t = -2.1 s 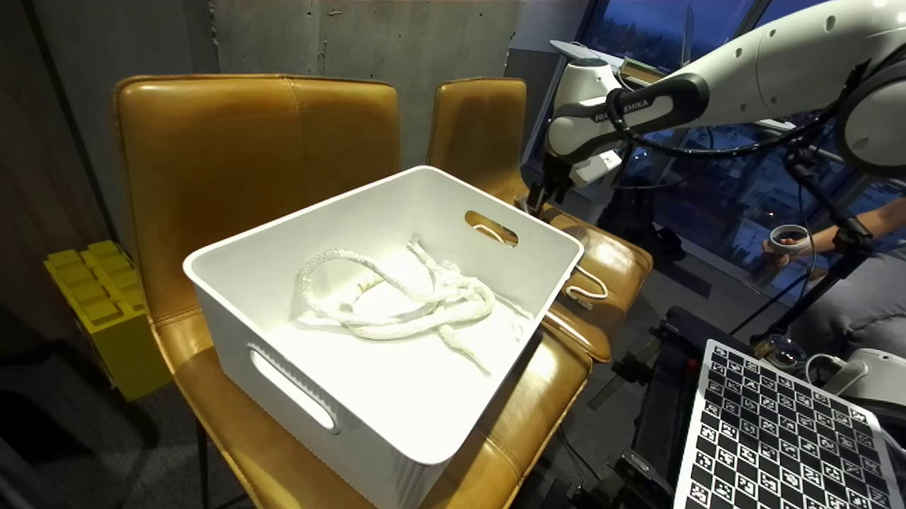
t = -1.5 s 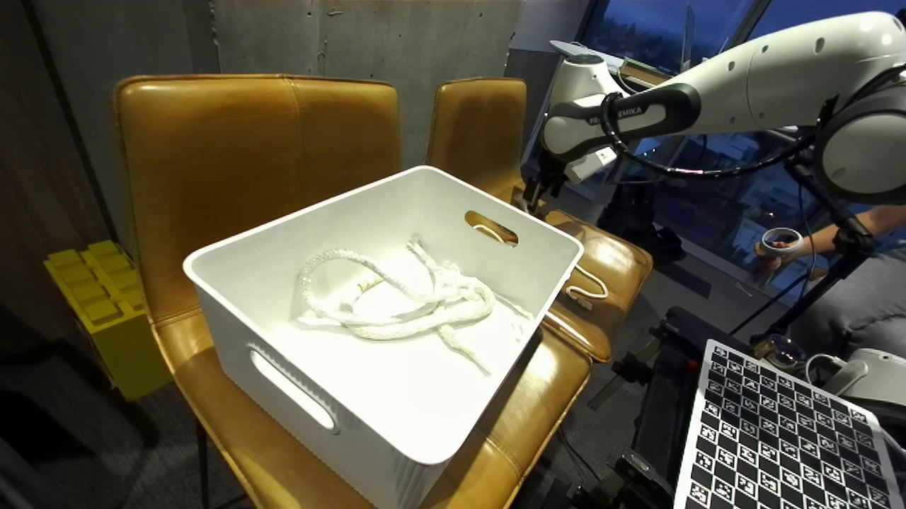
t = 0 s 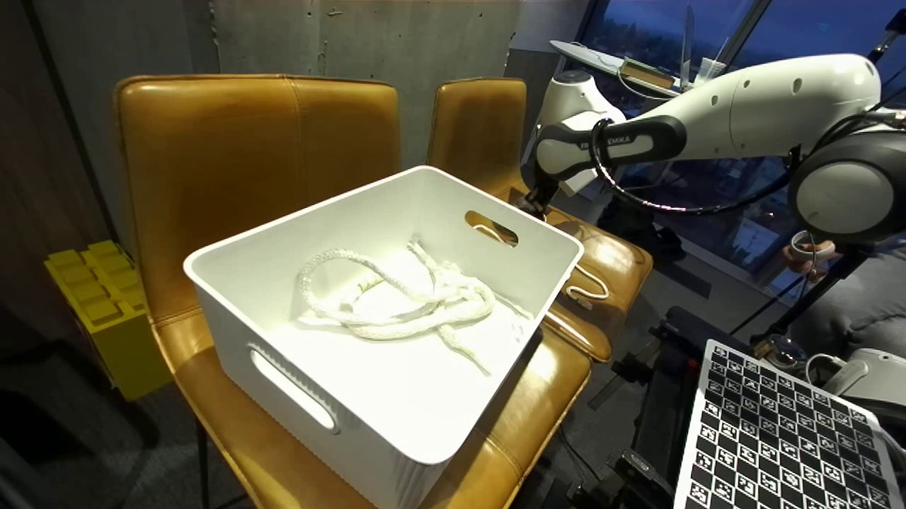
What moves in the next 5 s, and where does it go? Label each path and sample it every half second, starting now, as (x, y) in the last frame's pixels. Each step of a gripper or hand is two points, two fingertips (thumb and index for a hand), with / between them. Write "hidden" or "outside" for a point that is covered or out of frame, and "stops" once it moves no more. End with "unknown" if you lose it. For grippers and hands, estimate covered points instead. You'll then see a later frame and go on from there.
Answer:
frayed white rope: (512, 243) (510, 228) (508, 213) (509, 197) (527, 178) (593, 158) (660, 139) (595, 166) (530, 193) (475, 289) (464, 317)
human hand: (801, 246)/(786, 253) outside outside outside outside outside outside outside (892, 187)/(875, 198) (890, 194)/(873, 204) (875, 209)/(859, 216)
gripper: (541, 213)/(540, 214) (536, 199)/(535, 200) (519, 173)/(519, 173) (509, 139)/(508, 140) (540, 97)/(540, 97) outside outside outside outside (583, 15)/(580, 14) (645, 72)/(649, 76)

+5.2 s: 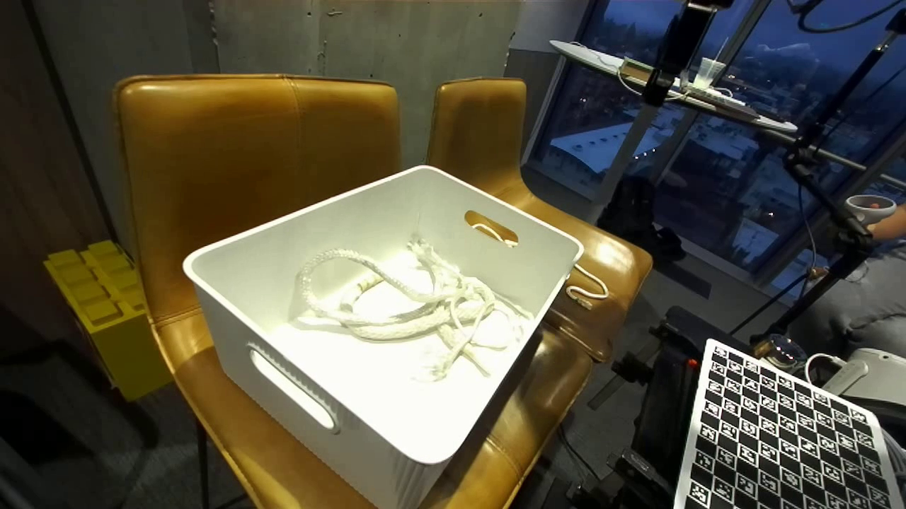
long thin white cord: (524, 246) (524, 246) (524, 246) (524, 246) (524, 246) (524, 246) (527, 246) (537, 246) (558, 216) (564, 149) (561, 116)
human hand: (868, 216)/(852, 222) (824, 228)/(809, 235) (813, 239)/(793, 246) (809, 247)/(789, 254) (815, 252)/(795, 261) (818, 252)/(799, 259) (834, 244)/(814, 251) (882, 219)/(863, 228) (897, 188)/(879, 201) outside outside
gripper: (650, 98)/(653, 106) (611, 155)/(605, 169) (560, 193)/(548, 210) (525, 210)/(510, 227) (512, 228)/(495, 247) (512, 243)/(500, 255) (515, 249)/(513, 251) (534, 241)/(533, 241) (577, 184)/(576, 184) (602, 73)/(602, 74) outside

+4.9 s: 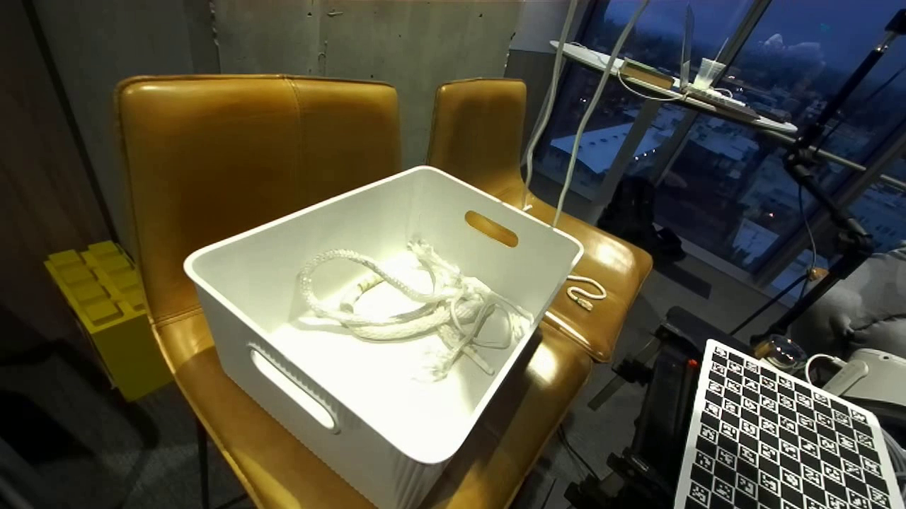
long thin white cord: (566, 113) (524, 137) (499, 154) (475, 171) (457, 266) (453, 307) stops
knotted white cord: (569, 279) (533, 253) (518, 249) (504, 247) (498, 248) stops
human hand: outside outside outside (893, 198)/(873, 212) (893, 202)/(873, 215) (883, 206)/(861, 214) (883, 222)/(863, 232) (869, 230)/(847, 240) (845, 233)/(820, 241) (823, 239)/(800, 248) (813, 251)/(791, 259)
gripper: outside outside outside outside (513, 62)/(508, 69) (558, 101)/(550, 125) (594, 117)/(589, 137) (579, 168)/(580, 200) (559, 189)/(565, 223) (530, 196)/(535, 227) (505, 207)/(510, 236)

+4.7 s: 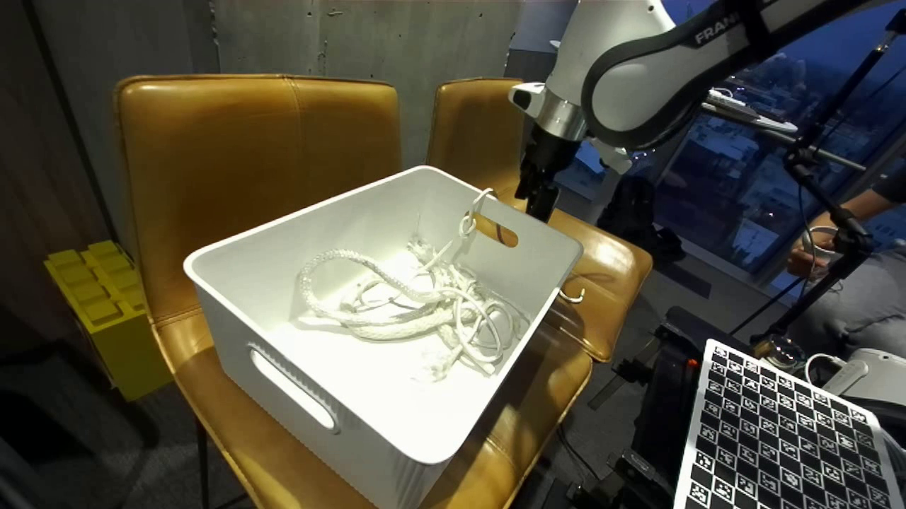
knotted white cord: (497, 249) (497, 249) (495, 250) (492, 249) (487, 239) (494, 215) (497, 168) (485, 155) (478, 201) (456, 262) (449, 283)
human hand: (815, 242)/(793, 250) (813, 255)/(790, 263) (820, 259)/(797, 269) (840, 245)/(817, 255) (879, 219)/(857, 229) (898, 202)/(878, 212) (901, 194)/(884, 206) (899, 204)/(880, 218) (900, 212)/(882, 225) (903, 211)/(891, 223) outside
gripper: (521, 198)/(526, 229) (499, 215)/(504, 244) (490, 240)/(494, 264) (489, 256)/(490, 263) (492, 224)/(492, 225) (525, 164)/(525, 165) (546, 64)/(546, 65) (515, 12)/(515, 14) (522, 105)/(519, 117) (564, 121)/(559, 142) (651, 116)/(642, 134)

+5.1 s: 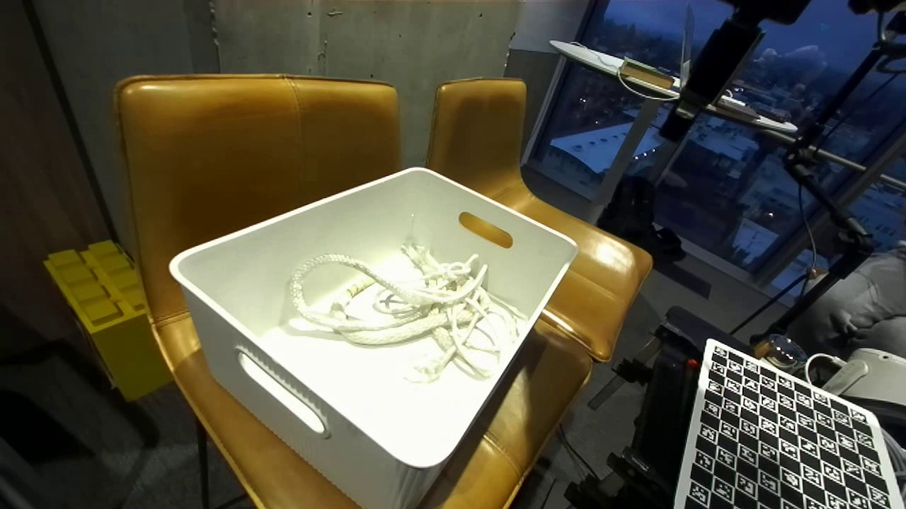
human hand: outside outside (844, 133)/(827, 136) (797, 108)/(761, 113) (796, 104)/(755, 105) (790, 108)/(751, 109) (792, 103)/(753, 102) (789, 103)/(749, 105) stops
gripper: (678, 122)/(671, 139) (769, 151)/(773, 168) (803, 152)/(812, 170) stops

